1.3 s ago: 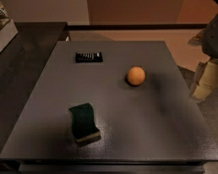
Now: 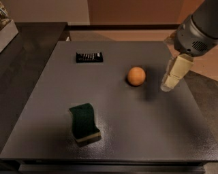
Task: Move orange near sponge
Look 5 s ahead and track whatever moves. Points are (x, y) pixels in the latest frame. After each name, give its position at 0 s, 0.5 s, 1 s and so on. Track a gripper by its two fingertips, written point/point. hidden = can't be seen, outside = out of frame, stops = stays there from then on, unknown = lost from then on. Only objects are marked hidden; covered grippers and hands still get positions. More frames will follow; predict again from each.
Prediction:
orange: (136, 76) (136, 76) (136, 76) (136, 76) (136, 76) (137, 76) (137, 73) (128, 77) (118, 84) (116, 88) (115, 92)
robot gripper: (165, 89)/(166, 41) (150, 87)/(151, 43) (139, 88)/(141, 47) (134, 90)/(135, 53) (131, 90)/(132, 58) (131, 85)/(131, 65) (130, 82)/(129, 65) (122, 86)/(120, 68) (113, 95)/(110, 75) (111, 99)/(108, 79) (109, 103)/(105, 83)

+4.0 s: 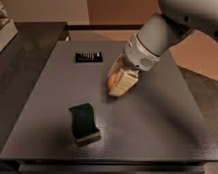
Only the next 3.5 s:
orange: (118, 84) (116, 88) (115, 92) (113, 96) (109, 100) (109, 104) (108, 106) (107, 106)
robot gripper: (113, 95)/(110, 75) (111, 99)/(108, 79) (109, 103)/(105, 83) (107, 108)/(103, 88) (104, 113)/(99, 92) (104, 116)/(99, 95) (108, 125)/(100, 88) (113, 133)/(101, 80)

